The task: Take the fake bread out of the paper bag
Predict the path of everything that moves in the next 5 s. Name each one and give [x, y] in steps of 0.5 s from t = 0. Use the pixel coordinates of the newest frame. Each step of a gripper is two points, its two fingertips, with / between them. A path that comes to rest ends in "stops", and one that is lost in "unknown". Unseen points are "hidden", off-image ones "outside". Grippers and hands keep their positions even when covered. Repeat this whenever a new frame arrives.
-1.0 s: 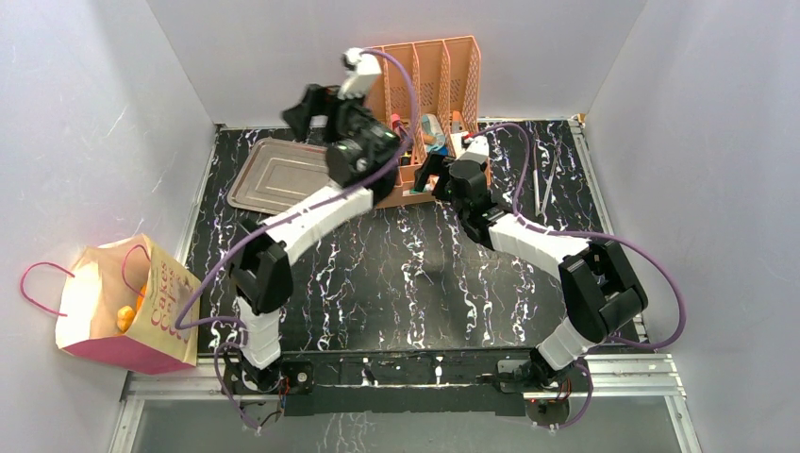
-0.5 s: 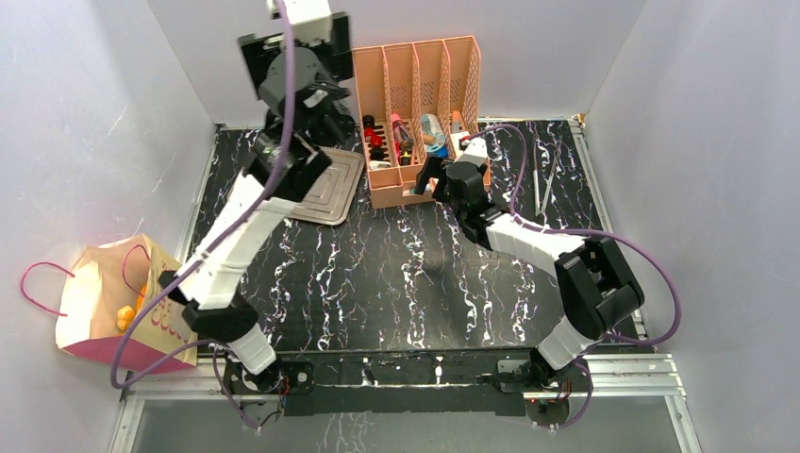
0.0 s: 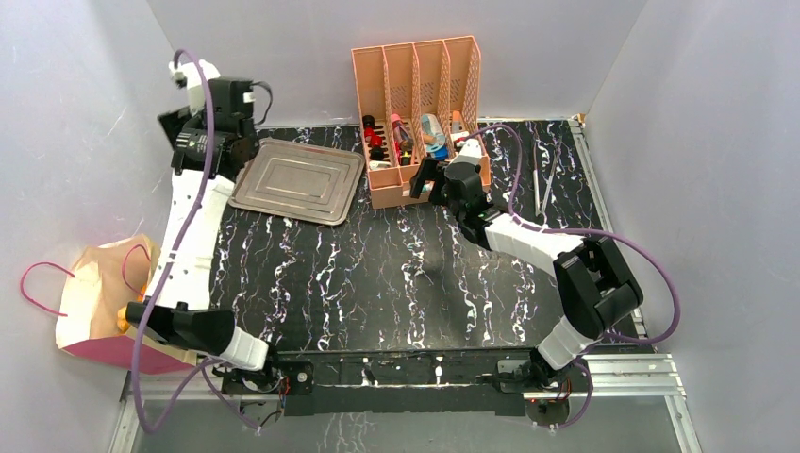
tan and pink paper bag: [129, 305] [129, 305] [129, 305] [129, 306] [133, 307] [141, 302] [151, 299] [155, 297] [160, 293] [163, 290] [164, 289]
orange fake bread: [134, 313] [134, 313] [134, 313] [135, 312] [139, 308] [144, 304] [151, 301] [154, 300] [158, 296] [161, 292] [163, 290]
robot's left gripper: [185, 149]/[228, 132] [152, 208]/[189, 182] [136, 226]/[172, 201] [133, 237]/[164, 209] [140, 257]/[166, 229] [152, 252]/[164, 238] [168, 240]/[168, 240] [176, 236]/[176, 236] [180, 231]/[180, 231] [183, 227]/[183, 227] [184, 226]/[184, 226]
robot's right gripper: [412, 178]/[443, 182] [408, 183]/[439, 186] [406, 185]/[437, 188] [399, 192]/[429, 194] [383, 192]/[414, 191] [354, 198]/[385, 189] [311, 221]/[337, 204] [303, 225]/[326, 205] [302, 233]/[324, 212] [295, 250]/[317, 227] [296, 241]/[315, 220]

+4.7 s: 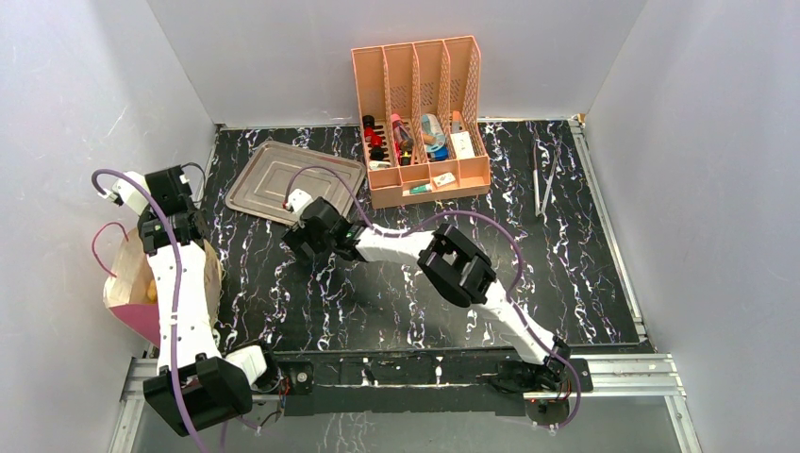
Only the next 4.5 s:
tan and pink paper bag: [164, 289] [165, 288] [166, 286] [169, 282] [170, 279] [171, 277] [173, 277] [174, 277] [175, 275] [178, 267]
robot's left gripper: [183, 227]/[183, 227] [184, 226]/[184, 226] [184, 226]/[184, 226] [188, 220]/[188, 220] [187, 216]/[187, 216] [187, 216]/[187, 216] [188, 216]/[188, 216] [190, 216]/[190, 216] [191, 215]/[191, 215] [198, 204]/[198, 204]
robot's right gripper: [295, 250]/[317, 227] [296, 240]/[315, 219] [301, 247]/[321, 225] [329, 185]/[331, 175] [286, 146]/[302, 149] [293, 150]/[320, 162] [321, 170]/[353, 154] [329, 179]/[330, 179] [314, 186]/[318, 182] [301, 235]/[314, 213]

